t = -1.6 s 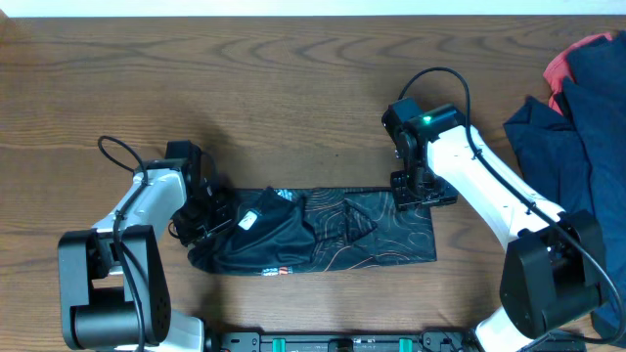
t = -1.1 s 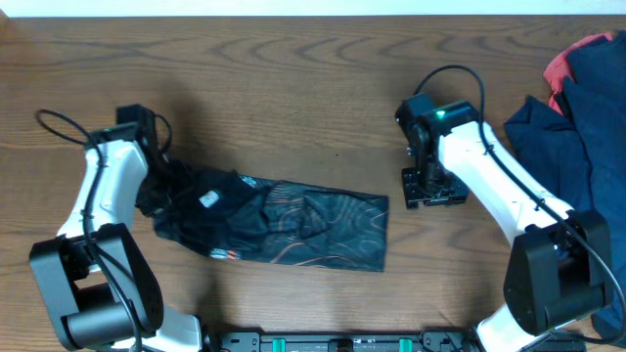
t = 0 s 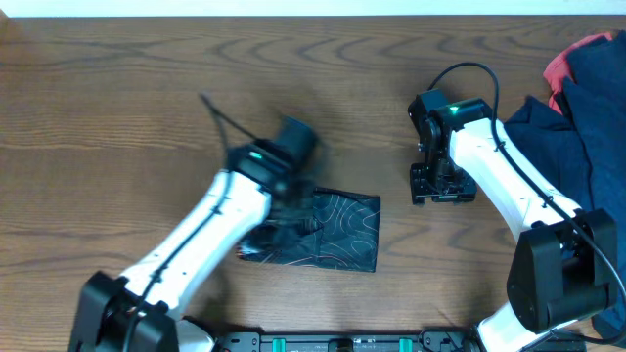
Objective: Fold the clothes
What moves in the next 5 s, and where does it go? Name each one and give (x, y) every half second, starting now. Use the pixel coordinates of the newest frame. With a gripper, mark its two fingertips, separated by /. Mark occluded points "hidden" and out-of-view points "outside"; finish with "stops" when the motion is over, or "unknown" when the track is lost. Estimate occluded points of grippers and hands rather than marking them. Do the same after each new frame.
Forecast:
black patterned jersey: (314, 229) (332, 232) (340, 231) (339, 229) (339, 230) (348, 232) (355, 233) (355, 233) (358, 232) stops
robot's left gripper: (300, 214)/(301, 214) (347, 215)/(348, 215) (351, 219)/(371, 221) (266, 184)/(287, 180) (281, 217)/(301, 215) (280, 222)/(300, 220) (275, 222)/(295, 219) (274, 221)/(294, 218) (274, 221)/(294, 218) (291, 165)/(313, 163) (305, 192)/(328, 190)
robot's right gripper: (423, 204)/(452, 202) (424, 206)/(454, 205) (423, 206)/(453, 205) (371, 208)/(399, 202) (359, 236)/(377, 230) (416, 257)/(426, 255) (404, 238)/(423, 236) (370, 217)/(375, 217) (408, 213)/(415, 213) (408, 238)/(417, 238) (382, 246)/(395, 245)

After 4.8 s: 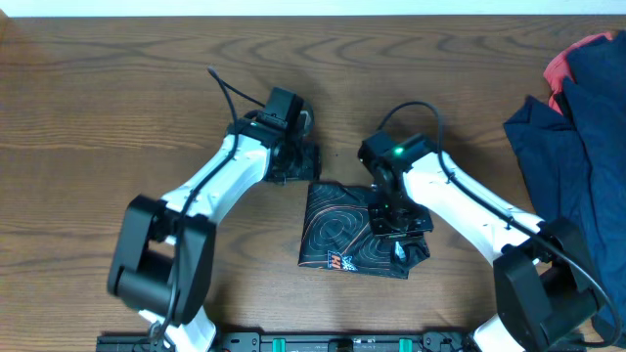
black patterned jersey: (360, 231) (361, 233) (258, 196) (118, 145) (81, 131) stops
robot's left gripper: (297, 174)/(321, 173) (322, 202)/(323, 201) (226, 127)/(227, 127) (51, 187)/(56, 169) (51, 201)/(56, 172) (155, 114)/(186, 94) (220, 180)/(269, 178) (199, 206)/(254, 213) (189, 216)/(245, 224) stops
robot's right gripper: (386, 245)/(398, 243) (389, 245)/(400, 244) (424, 214)/(435, 216) (435, 214)/(446, 216) (435, 214)/(448, 215) (409, 167)/(457, 168) (432, 163)/(480, 166) (469, 198)/(527, 207) (475, 238)/(533, 249) (481, 200)/(538, 205) (459, 194)/(511, 197)

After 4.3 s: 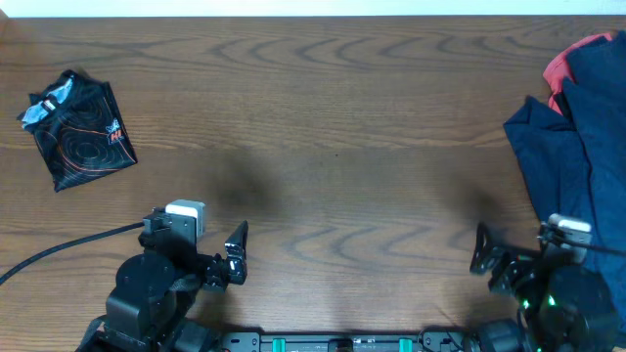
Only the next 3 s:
robot's left gripper: (189, 217)/(245, 224) (189, 217)/(245, 225) (189, 217)/(245, 225) (189, 218)/(245, 225) (170, 216)/(223, 211) (169, 201)/(219, 195) (169, 201)/(219, 195)
robot's right gripper: (482, 220)/(540, 231) (475, 185)/(530, 188) (459, 194)/(510, 196) stops

